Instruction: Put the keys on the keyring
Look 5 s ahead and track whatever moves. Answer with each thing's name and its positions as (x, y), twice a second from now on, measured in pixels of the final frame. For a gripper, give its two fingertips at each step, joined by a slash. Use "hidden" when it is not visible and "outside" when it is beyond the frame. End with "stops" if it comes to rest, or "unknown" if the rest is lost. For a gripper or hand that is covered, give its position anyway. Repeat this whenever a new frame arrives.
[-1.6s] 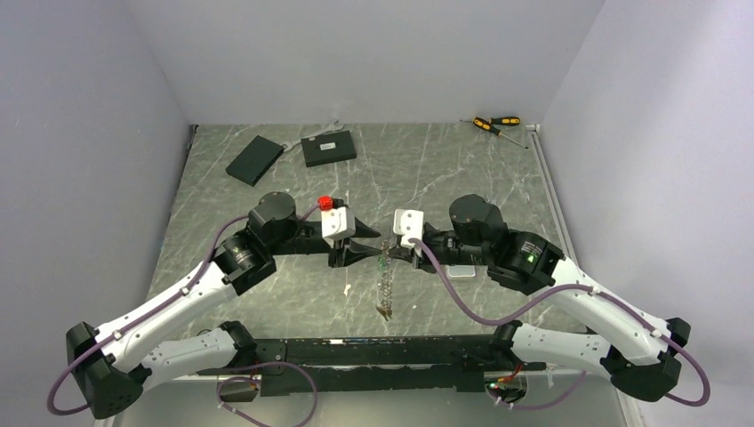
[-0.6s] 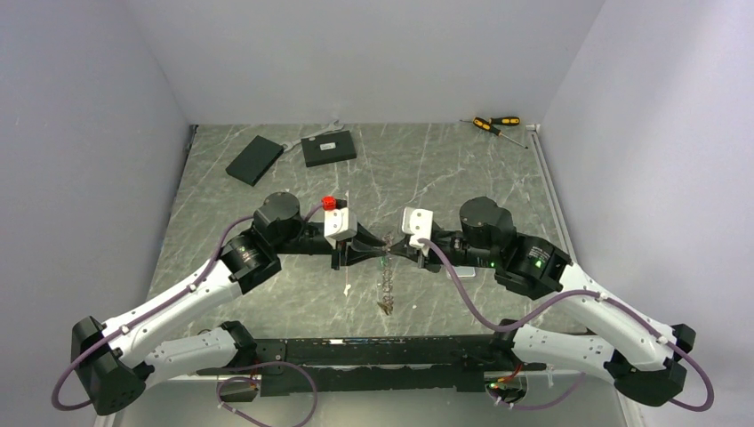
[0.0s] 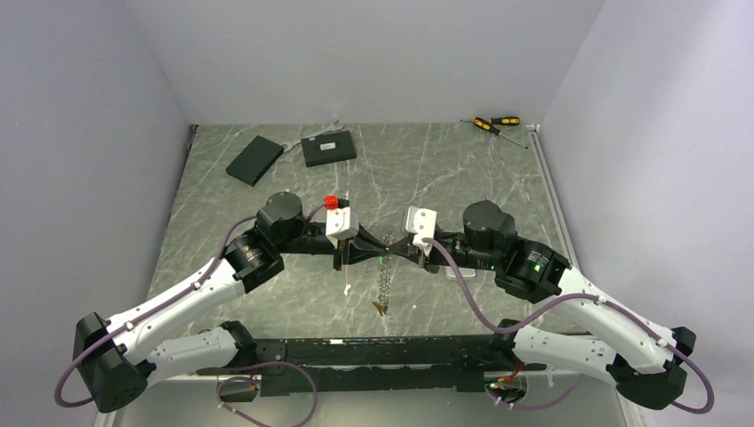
robot's left gripper: (387, 248)/(388, 251) (388, 250)/(388, 250) (388, 247)/(388, 247) (387, 247)/(387, 247) (388, 246)/(388, 246) (388, 246)/(388, 246) (387, 246)/(387, 246) (387, 246)/(387, 246) (378, 229)/(378, 249) (385, 235)/(386, 242) (387, 242)/(387, 242)

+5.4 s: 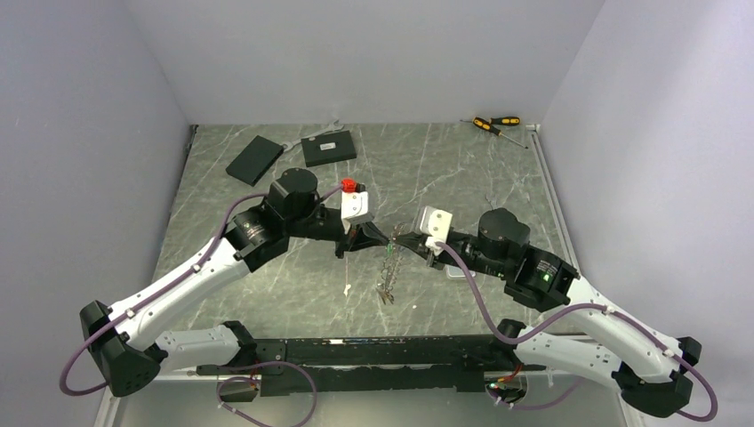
robot's right gripper: (395, 238)/(395, 238) (395, 238)/(395, 237) (394, 237)/(394, 236) (394, 236)/(394, 236) (393, 240)/(394, 239) (395, 237)/(395, 237) (394, 237)/(394, 237) (391, 242)/(394, 232) (391, 245)/(396, 223) (383, 246)/(386, 232) (382, 241)/(382, 241)

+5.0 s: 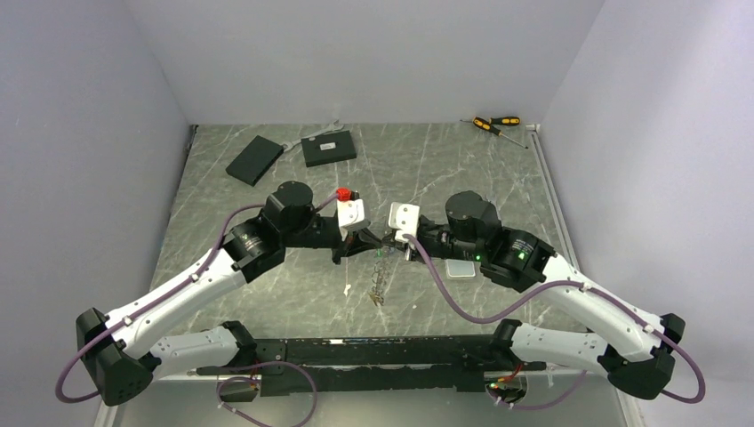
robot's left gripper: (382, 244)/(382, 244) (381, 244)/(381, 244) (381, 232)/(383, 251) (375, 221)/(379, 249) (379, 220)/(382, 241) (389, 231)/(390, 240) (391, 236)/(391, 236) (392, 236)/(392, 236) (393, 234)/(393, 234) (394, 236)/(394, 236) (393, 230)/(393, 239)
robot's right gripper: (382, 241)/(382, 240) (382, 239)/(382, 239) (385, 238)/(385, 238) (392, 234)/(392, 233) (402, 234)/(402, 233) (401, 234)/(401, 234) (398, 236)/(398, 235) (398, 235)/(399, 235) (402, 233)/(402, 233) (405, 226)/(405, 225) (405, 225)/(405, 225)

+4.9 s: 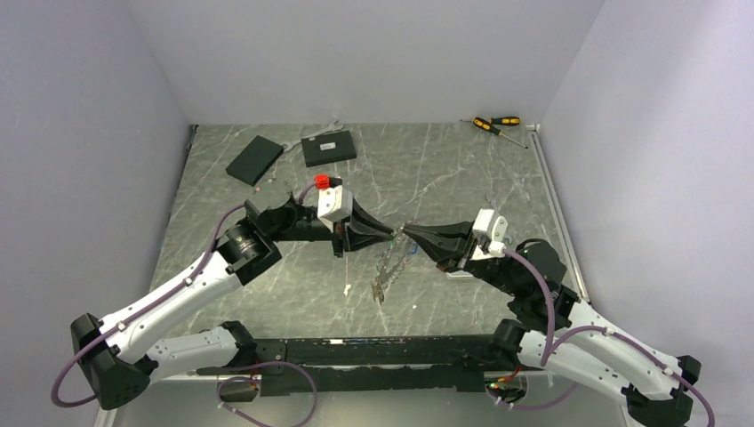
robot's left gripper: (393, 232)/(393, 236) (386, 219)/(388, 247) (385, 221)/(387, 244) (390, 222)/(391, 238) (392, 226)/(393, 237) (393, 235)/(393, 235) (389, 240)/(389, 240) (388, 241)/(388, 241) (386, 241)/(386, 241) (379, 224)/(380, 241) (386, 230)/(386, 240)
robot's right gripper: (405, 226)/(405, 225) (402, 226)/(402, 226) (398, 229)/(399, 229) (397, 231)/(398, 231) (395, 232)/(396, 232) (396, 232)/(396, 232) (406, 231)/(413, 215) (389, 244)/(392, 233) (387, 240)/(387, 240) (396, 241)/(396, 241) (396, 239)/(396, 239)

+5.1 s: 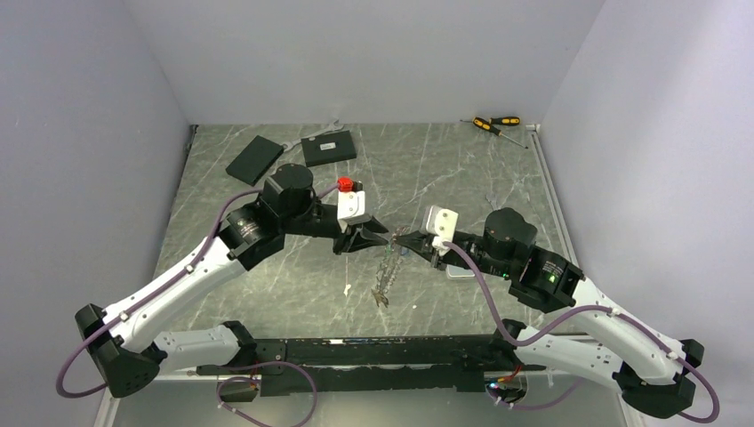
large metal keyring with keys: (390, 263) (390, 260) (395, 258) (398, 248) (396, 245) (391, 245) (388, 245) (386, 243) (385, 242) (373, 261) (352, 279)
robot's left gripper: (388, 232)/(388, 242) (390, 239)/(390, 239) (390, 239)/(390, 239) (391, 232)/(391, 232) (391, 227)/(391, 227) (391, 224)/(391, 224) (390, 225)/(390, 225) (388, 226)/(388, 226) (389, 224)/(389, 224) (384, 228)/(384, 228) (384, 219)/(384, 219)
robot's right gripper: (396, 239)/(396, 238) (395, 236)/(395, 236) (396, 231)/(396, 231) (396, 219)/(396, 219) (397, 214)/(397, 214) (397, 212)/(397, 212) (394, 217)/(394, 217) (390, 218)/(390, 218) (393, 214)/(393, 214) (397, 214)/(408, 203) (402, 219)/(416, 205)

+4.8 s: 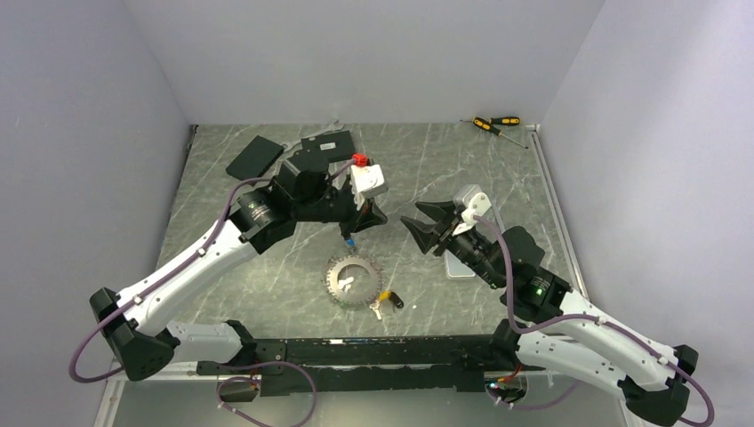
large metal keyring with keys: (353, 280) (348, 278) (348, 278) (348, 278) (350, 278) (361, 276) (377, 258) (396, 243) (403, 233) (407, 230) (411, 229)
robot's left gripper: (387, 220)/(387, 220) (349, 218)/(359, 226) (284, 228)/(309, 228) (236, 224)/(269, 218) (230, 226)/(263, 220) (235, 223)/(268, 220) (268, 224)/(295, 226) (303, 226)/(323, 233) (347, 242)/(363, 259) (374, 242)/(387, 264) (383, 235)/(395, 256)
robot's right gripper: (402, 216)/(415, 203) (381, 238)/(397, 219) (343, 278)/(364, 249) (308, 277)/(337, 257) (319, 282)/(335, 273) (328, 280)/(336, 275) (350, 255)/(358, 251) (368, 238)/(377, 234) (376, 225)/(385, 223) (381, 220)/(390, 218) (384, 217)/(393, 215)

